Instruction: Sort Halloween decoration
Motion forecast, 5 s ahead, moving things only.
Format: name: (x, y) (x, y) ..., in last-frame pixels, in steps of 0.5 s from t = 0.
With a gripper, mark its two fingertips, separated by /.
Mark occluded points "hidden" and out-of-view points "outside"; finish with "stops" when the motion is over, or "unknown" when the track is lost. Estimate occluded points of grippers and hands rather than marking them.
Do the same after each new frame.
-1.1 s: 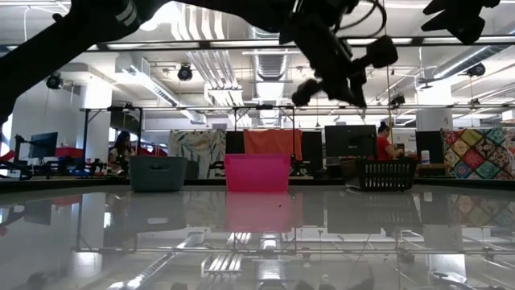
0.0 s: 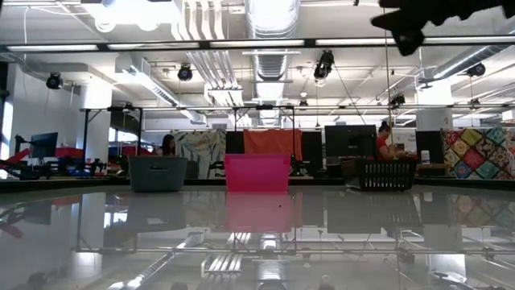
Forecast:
robot's left gripper: outside (123, 32)/(125, 30) (113, 51)/(113, 51) (133, 23)/(133, 23) outside outside (102, 21)/(102, 21) (127, 70)/(127, 70) (134, 89)/(134, 89) (134, 94)/(134, 94) (135, 98)/(135, 98)
robot's right gripper: (380, 30)/(374, 44) (341, 37)/(338, 50) (311, 47)/(309, 59) (316, 38)/(313, 50) (346, 31)/(339, 39) (375, 36)/(368, 44) (391, 39)/(385, 45) (392, 88)/(390, 91) (391, 104)/(393, 104) stops

